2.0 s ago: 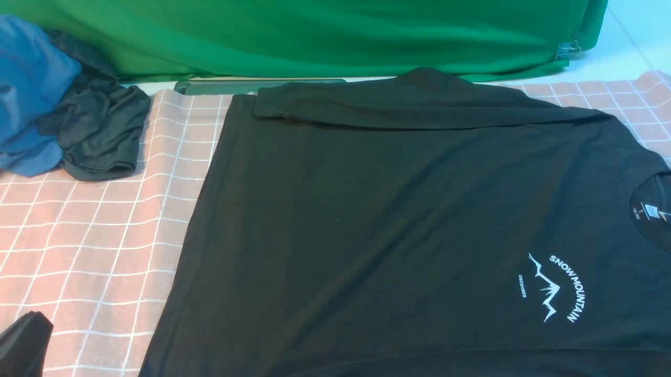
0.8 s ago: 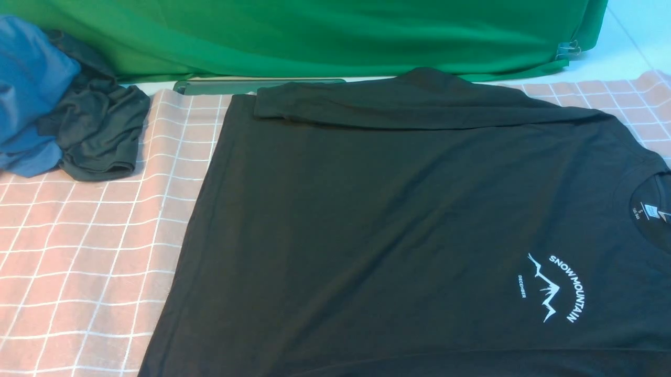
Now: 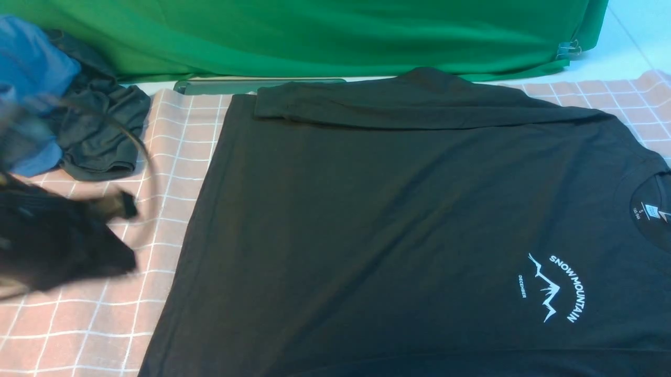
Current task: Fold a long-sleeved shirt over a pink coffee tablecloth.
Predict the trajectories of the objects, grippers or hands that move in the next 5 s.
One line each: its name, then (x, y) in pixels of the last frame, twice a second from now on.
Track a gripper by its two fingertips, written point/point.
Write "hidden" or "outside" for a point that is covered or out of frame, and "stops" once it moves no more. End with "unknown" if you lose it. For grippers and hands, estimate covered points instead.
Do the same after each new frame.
dark long-sleeved shirt: (419, 249) (419, 249) (419, 249) (419, 249) (419, 247) (417, 239) (413, 229) (411, 226) stops
robot's left gripper: (115, 250)/(117, 250) outside outside outside (237, 265)/(241, 267) (264, 152)/(268, 153) (263, 117)/(267, 118) (261, 109)/(264, 109) (261, 92)/(272, 95) (329, 175)/(335, 174) (470, 312)/(484, 316)
robot's right gripper: outside (644, 222)/(648, 221) (622, 237)/(626, 236) (622, 237)/(626, 236) (622, 234)/(626, 232) (622, 226)/(628, 224) (622, 225)/(629, 224) (622, 226)/(629, 223) (621, 226)/(629, 223) (644, 244)/(653, 242) (647, 247)/(656, 245)

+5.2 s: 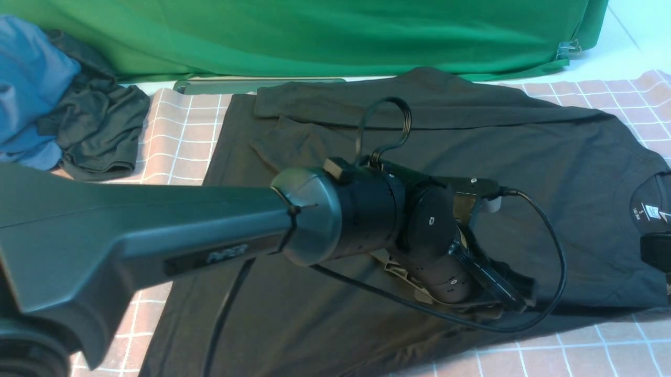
dark long-sleeved shirt: (409, 224) (409, 224) (410, 226) (416, 236) (422, 245) (422, 247) (423, 248) stops
robot's left gripper: (471, 302)/(503, 310) (470, 308)/(501, 316) (497, 322)/(500, 323) outside outside (472, 289)/(485, 294) (252, 108)/(254, 108) (243, 104)/(267, 98) (258, 119)/(275, 116) (262, 91)/(264, 91) (269, 80)/(271, 80)
robot's right gripper: (647, 247)/(656, 245) (647, 247)/(656, 245) (647, 246)/(656, 244) outside outside outside outside outside outside outside outside

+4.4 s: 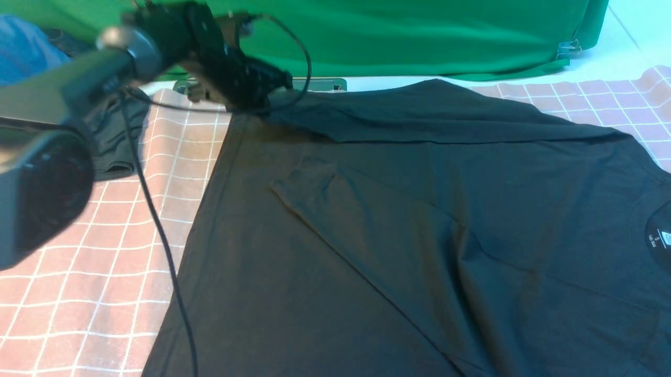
dark long-sleeved shirt: (424, 249) (424, 253) (424, 256) (424, 259) (424, 259) (424, 259) (424, 259) (424, 259) (385, 260) (353, 262) (351, 262)
robot's left gripper: (265, 106)/(267, 106) (263, 74)/(266, 74) (262, 134)/(265, 134) (252, 226)/(255, 226) (215, 236)/(239, 237) (163, 282)/(166, 282) (175, 235)/(205, 230) (195, 241)/(201, 241) (130, 242)/(132, 241) (80, 244)/(83, 244) (62, 225)/(75, 222)

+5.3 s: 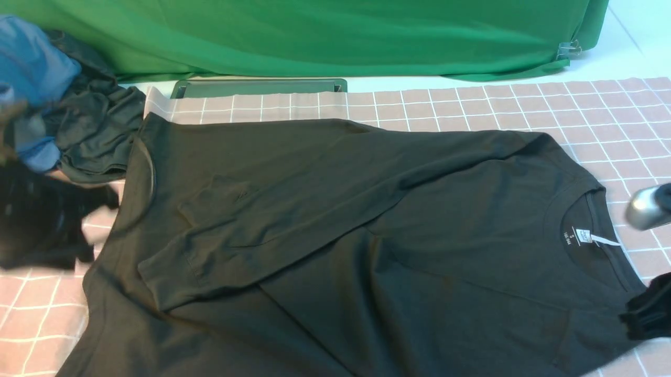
dark long-sleeved shirt: (351, 262) (351, 262) (351, 262) (351, 262) (351, 262) (351, 262) (351, 260) (362, 239) (374, 221) (384, 207) (384, 207)
robot's left gripper: (68, 259)/(82, 255) outside outside outside outside outside (51, 347)/(55, 345) (71, 225)/(75, 224) (128, 164)/(130, 163) (153, 176)/(155, 175) (153, 177)/(155, 176)
robot's right gripper: (634, 311)/(646, 307) (606, 310)/(617, 305) (606, 309)/(617, 305) (607, 337)/(617, 330) (544, 374)/(566, 335) outside/(494, 367) outside (478, 326)/(479, 320) (498, 208)/(501, 205) (463, 183)/(488, 168) (421, 209)/(448, 199)

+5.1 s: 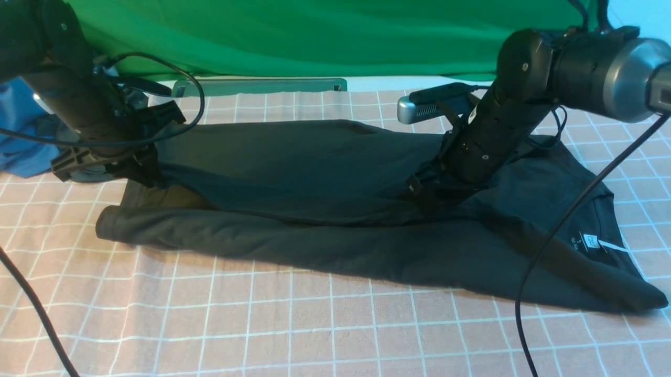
dark long-sleeved shirt: (384, 207) (383, 205) (380, 199) (372, 188) (371, 187) (372, 189) (372, 190) (376, 186) (382, 181) (389, 176) (390, 175)
robot's left gripper: (153, 177)/(155, 176) (157, 178)/(159, 177) (155, 118)/(157, 117) (156, 101)/(158, 100) (162, 96)/(165, 94) (149, 70)/(166, 62) (260, 144)/(260, 144) (256, 153)/(257, 153) (256, 153)/(257, 153) (252, 153)/(253, 153) (184, 105)/(185, 105)
robot's right gripper: (419, 208)/(446, 199) (428, 193)/(431, 192) (441, 117)/(444, 117) (428, 100)/(431, 100) (418, 99)/(427, 97) (499, 112)/(514, 104) (500, 164)/(519, 156) (491, 177)/(508, 169) (514, 134)/(516, 132) (519, 111)/(523, 109) (511, 119)/(541, 106)

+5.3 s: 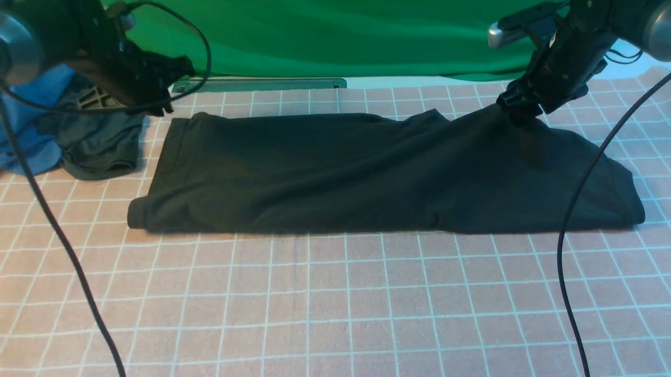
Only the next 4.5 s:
dark long-sleeved shirt: (390, 175) (390, 175) (389, 174) (373, 170) (365, 170) (366, 172) (366, 172) (366, 172) (367, 173) (371, 181)
robot's left gripper: (164, 108)/(170, 106) (175, 124)/(205, 116) (201, 119)/(202, 119) (161, 94)/(162, 93) (118, 87)/(142, 85) (109, 208)/(121, 206) (88, 210)/(136, 199) (130, 223)/(135, 221) (117, 200)/(120, 199) (124, 195)/(128, 193)
robot's right gripper: (513, 119)/(543, 107) (513, 119)/(543, 108) (513, 119)/(543, 108) (514, 123)/(544, 112) (539, 112)/(572, 101) (613, 180)/(652, 173) (616, 179)/(655, 172) (617, 186)/(655, 179) (580, 196)/(626, 191) (592, 215)/(598, 214)

